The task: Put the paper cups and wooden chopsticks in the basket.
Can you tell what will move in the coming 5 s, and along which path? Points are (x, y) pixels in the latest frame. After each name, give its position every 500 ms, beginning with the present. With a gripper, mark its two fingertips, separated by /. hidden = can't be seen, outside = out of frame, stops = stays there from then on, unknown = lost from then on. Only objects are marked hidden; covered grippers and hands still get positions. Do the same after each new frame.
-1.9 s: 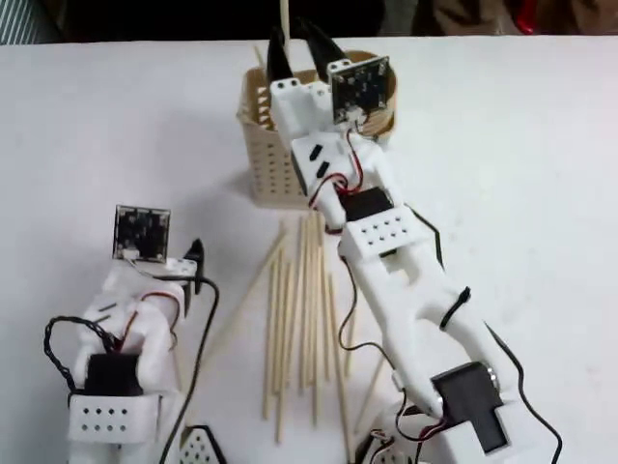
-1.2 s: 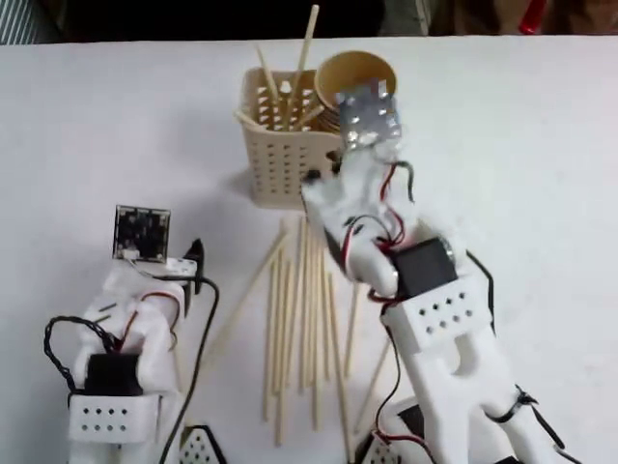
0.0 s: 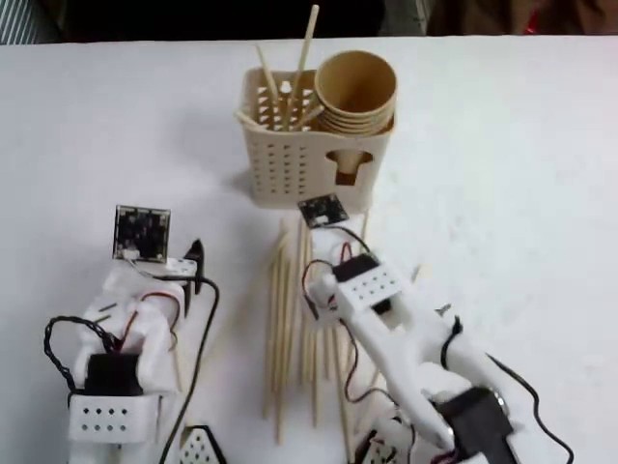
wooden chopstick: (339, 367) (342, 367) (343, 366) (341, 366) (341, 366) (342, 366) (334, 353) (327, 339) (332, 336) (329, 338) (328, 317)
right gripper: (323, 312)/(346, 303) (321, 309)/(342, 300) (323, 309)/(342, 301) (327, 311)/(345, 303) (325, 311)/(344, 303) (321, 311)/(341, 303) (320, 304)/(340, 296) (320, 296)/(339, 289) (315, 306)/(336, 299) (314, 301)/(328, 296) (319, 290)/(329, 286)

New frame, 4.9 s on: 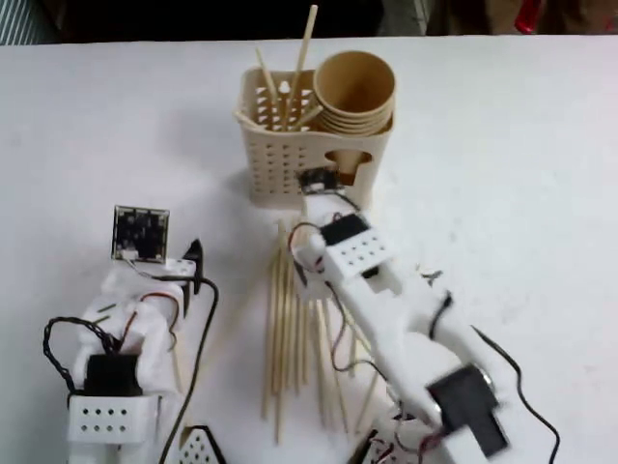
wooden chopstick: (328, 336) (326, 240) (330, 241) (327, 310) (327, 319) (328, 288) (330, 257) (332, 189) (338, 114) (329, 68) (318, 78)
wooden chopstick: (320, 334) (318, 334) (318, 334) (318, 334) (323, 318) (329, 292) (336, 266) (331, 203) (332, 129) (323, 80) (316, 86)
wooden chopstick: (319, 294) (330, 295) (333, 295) (326, 301) (325, 297) (328, 286) (332, 275) (334, 241) (320, 232) (309, 234) (309, 233)
right gripper: (315, 296)/(325, 292) (334, 265)/(343, 260) (341, 269)/(350, 264) (319, 297)/(335, 290) (315, 299)/(331, 292) (322, 283)/(335, 278) (329, 268)/(339, 264) (327, 181)/(340, 180) (331, 104)/(351, 107) (329, 51)/(349, 55) (323, 74)/(345, 73)

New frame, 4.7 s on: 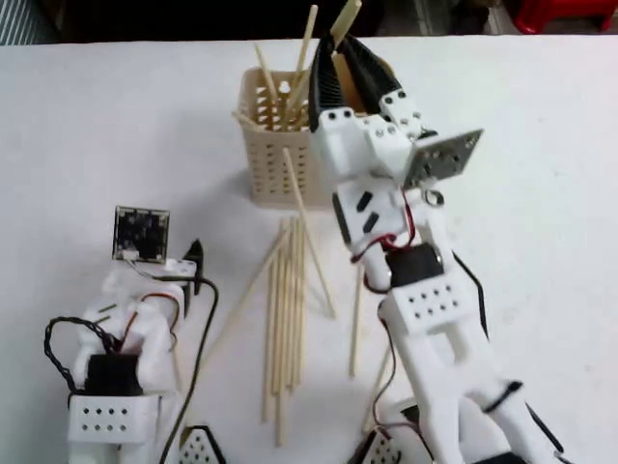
wooden chopstick: (321, 60) (316, 91) (312, 121) (310, 133) stops
wooden chopstick: (317, 70) (315, 97) (313, 125) (313, 136) stops
wooden chopstick: (309, 233) (309, 233) (309, 233) (309, 233) (309, 233) (304, 238) (312, 192) (329, 113) (333, 58) (304, 101) (302, 130)
right gripper: (326, 34)/(343, 37) (321, 101)/(346, 98) (316, 169)/(350, 159) (306, 209)/(342, 197) (294, 231)/(326, 220) (294, 232)/(316, 225) (302, 188)/(320, 183) (317, 115)/(333, 112) (322, 58)/(339, 56) (310, 100)/(328, 95) (353, 173)/(364, 173)

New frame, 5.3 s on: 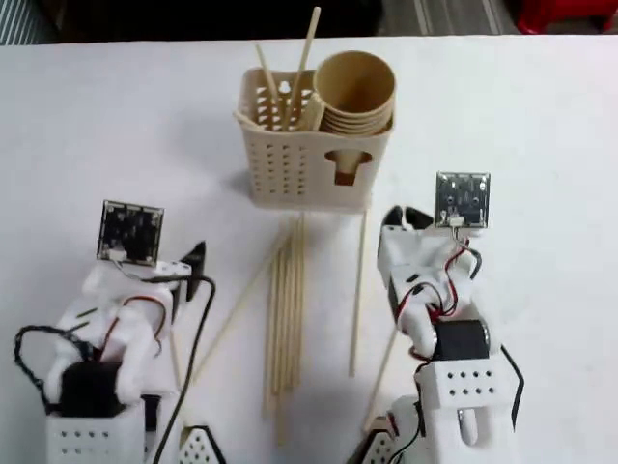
wooden chopstick: (299, 73) (299, 73) (301, 72) (301, 78) (291, 110) (291, 110) (291, 110) (291, 110) (291, 110) (289, 106) (289, 104)
wooden chopstick: (269, 331) (269, 331) (265, 330) (256, 324) (229, 303) (216, 296) (205, 290) stops
wooden chopstick: (279, 304) (279, 304) (273, 304) (263, 301) (240, 282) (227, 266) (220, 227) (232, 96) (250, 49) (268, 71) (265, 105)
wooden chopstick: (240, 305) (240, 305) (239, 305) (237, 305) (233, 311) (230, 319) (228, 326) stops
left gripper: (154, 235)/(204, 242) (196, 253)/(243, 276) (228, 267)/(263, 282) (252, 278)/(273, 287) (244, 275)/(252, 281) (231, 259)/(239, 264) (222, 222)/(230, 226) (227, 101)/(238, 104) (242, 17)/(255, 20) (244, 17)/(260, 24) (218, 52)/(247, 58)
right gripper: (398, 206)/(407, 207) (430, 202)/(438, 204) stops

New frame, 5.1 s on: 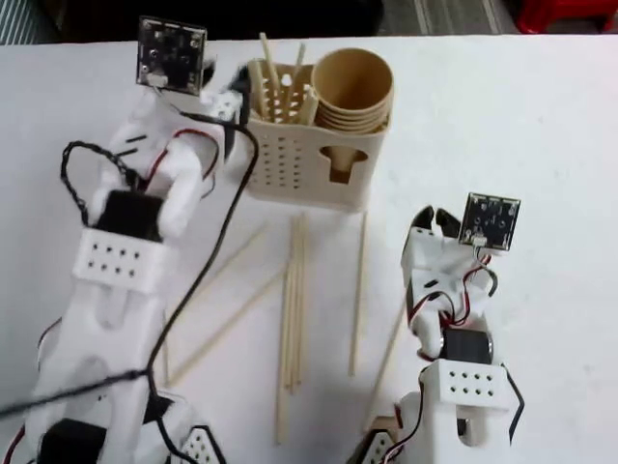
wooden chopstick: (205, 290) (205, 290) (205, 290) (205, 290) (205, 290) (204, 291) (198, 288) (191, 263) (190, 262) (190, 261) (199, 193)
wooden chopstick: (264, 112) (285, 104) stops
wooden chopstick: (228, 326) (228, 326) (228, 326) (223, 326) (218, 326) (218, 326) (217, 323) (212, 311) stops
left gripper: (211, 60)/(244, 66) (214, 182)/(253, 199) (205, 292)/(240, 314) (204, 319)/(239, 342) (183, 297)/(204, 310) (185, 283)/(215, 303) (201, 304)/(236, 333) (192, 268)/(224, 297) (189, 266)/(211, 287) (187, 264)/(197, 277) (195, 191)/(203, 199)

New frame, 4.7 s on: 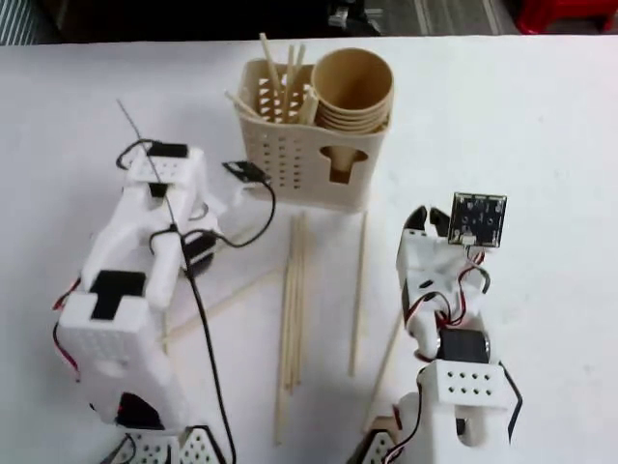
wooden chopstick: (189, 261) (205, 148) (226, 56) (271, 44) (293, 111) (298, 125) stops
wooden chopstick: (284, 352) (284, 352) (284, 352) (284, 352) (284, 352) (284, 352) (284, 352) (284, 352) (284, 352) (273, 348) (259, 343)
wooden chopstick: (291, 302) (291, 302) (291, 302) (291, 302) (291, 302) (291, 302) (291, 302) (291, 302) (291, 302) (285, 299) (278, 295)
wooden chopstick: (295, 305) (295, 305) (295, 305) (295, 305) (295, 305) (295, 305) (295, 305) (295, 305) (295, 305) (288, 302) (281, 299)
wooden chopstick: (300, 298) (300, 298) (300, 298) (300, 298) (300, 298) (300, 298) (300, 298) (300, 298) (300, 298) (294, 296) (287, 293)
left gripper: (185, 263)/(192, 273) (202, 144)/(211, 150) (224, 40)/(235, 43) (266, 0)/(279, 0) (263, 41)/(303, 50) (215, 107)/(258, 121) (211, 197)/(254, 214) (237, 248)/(277, 269) (268, 290)/(305, 312) (274, 295)/(303, 314) (274, 292)/(294, 305)

